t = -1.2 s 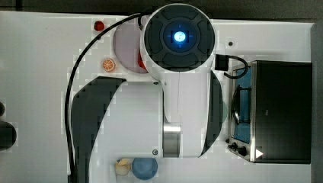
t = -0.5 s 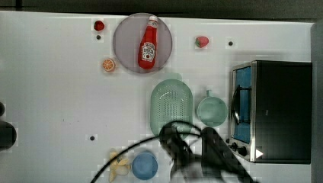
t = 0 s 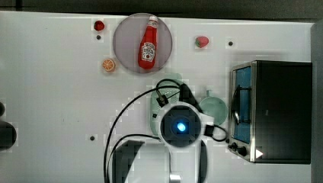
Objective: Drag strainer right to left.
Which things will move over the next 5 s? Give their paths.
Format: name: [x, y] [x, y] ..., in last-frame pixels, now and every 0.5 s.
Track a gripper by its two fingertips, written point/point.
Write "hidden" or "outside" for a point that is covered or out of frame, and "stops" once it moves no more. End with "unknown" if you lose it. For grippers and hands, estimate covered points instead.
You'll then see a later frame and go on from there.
green oval strainer: [172, 110] [172, 110] [172, 110] [170, 109] [165, 108] [152, 108] [132, 110] [115, 108] [101, 104] [91, 104] [83, 105]
gripper: [178, 130]/[165, 106] [165, 124]/[160, 101] [163, 120]/[160, 100] [157, 122]/[155, 101] [149, 121]/[146, 100] [134, 119]/[133, 99] [115, 123]/[115, 103] [98, 117]/[98, 97] [86, 111]/[87, 91] [76, 114]/[77, 94] [66, 116]/[67, 96]

